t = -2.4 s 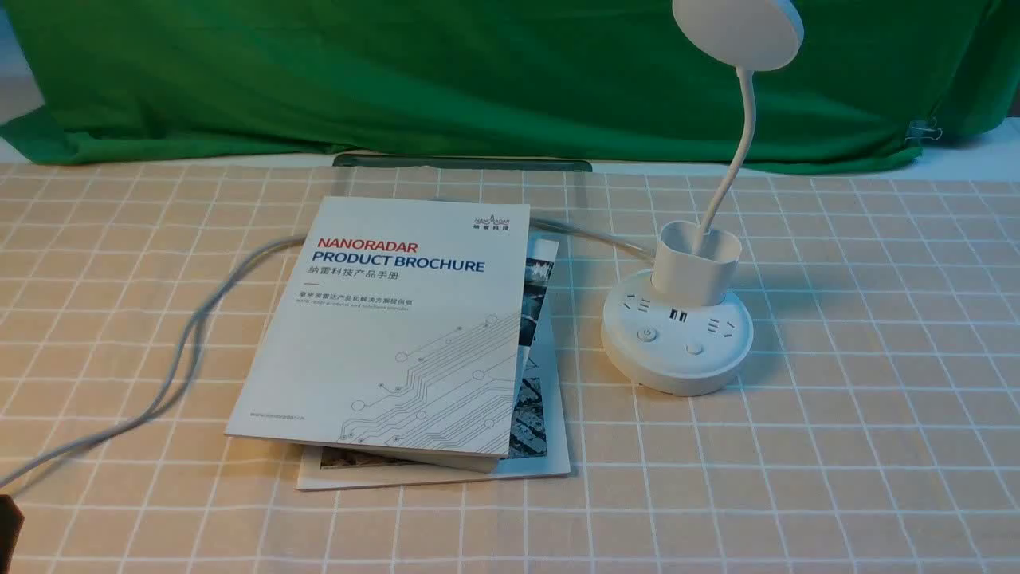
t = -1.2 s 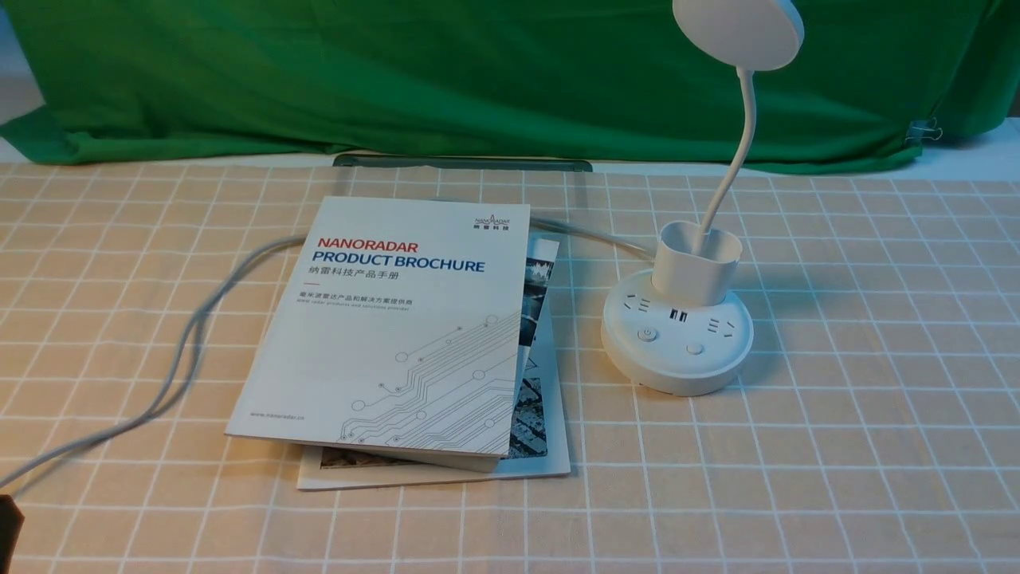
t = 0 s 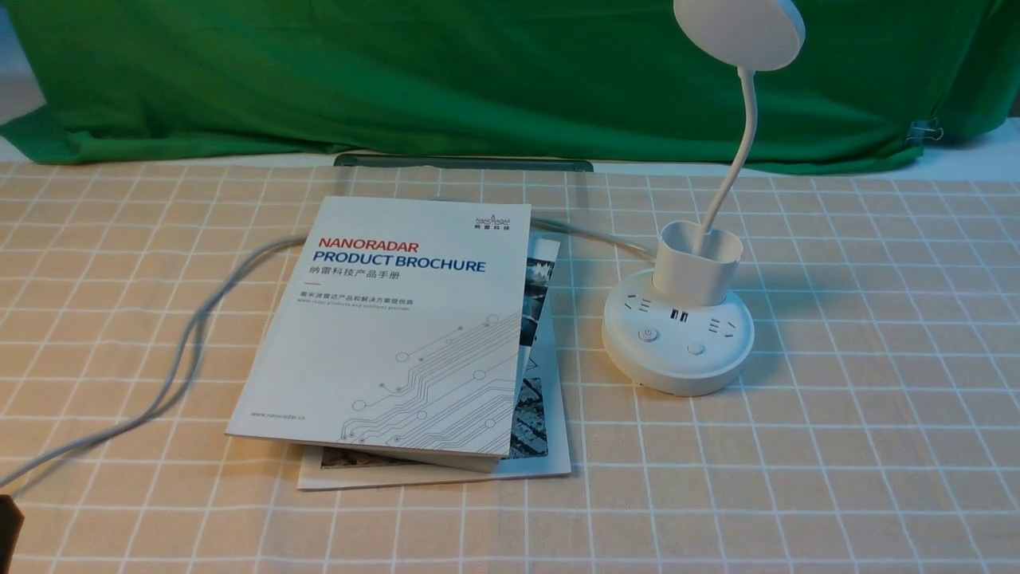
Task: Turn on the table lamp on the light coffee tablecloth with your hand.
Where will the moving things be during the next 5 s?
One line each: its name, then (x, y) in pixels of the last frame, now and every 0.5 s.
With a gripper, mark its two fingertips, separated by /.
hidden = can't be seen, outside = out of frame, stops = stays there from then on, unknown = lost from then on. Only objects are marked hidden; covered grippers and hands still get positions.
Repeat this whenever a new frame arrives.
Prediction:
robot's right gripper: outside outside (833, 287)/(836, 285) (724, 347)/(726, 346) (713, 317)/(716, 316) (696, 327)/(699, 325) (688, 326)/(691, 325) (695, 322)/(698, 320) (693, 336)/(696, 334) stops

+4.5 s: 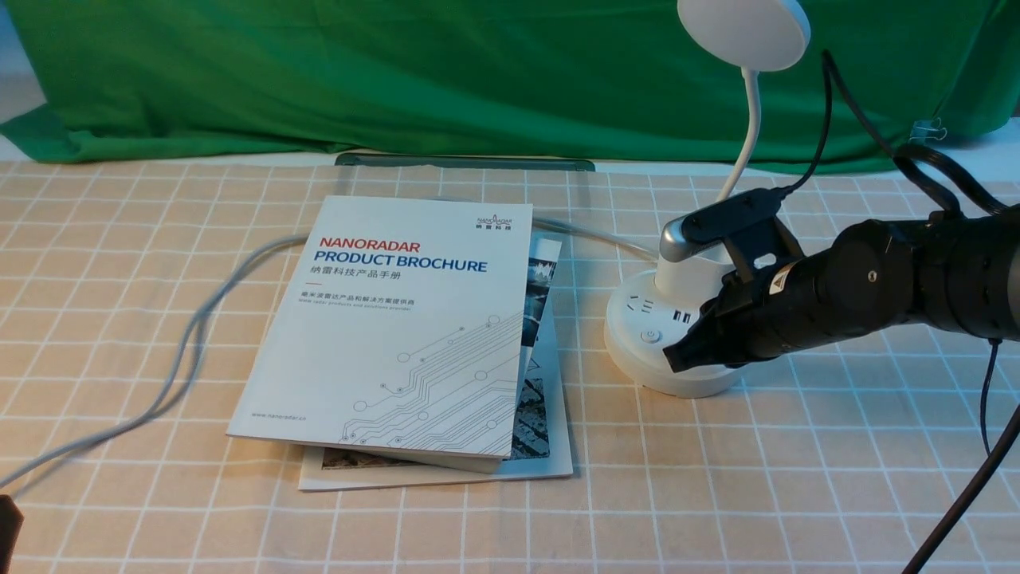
white table lamp: (703, 231) (706, 236) (709, 240) (711, 244) stops
robot's right gripper: (699, 336)/(702, 335) (691, 335)/(694, 333) (703, 342)/(705, 340) (706, 346)/(709, 344) (698, 344)/(701, 342) (783, 276)/(786, 275) (995, 319)/(1002, 316) outside outside outside outside

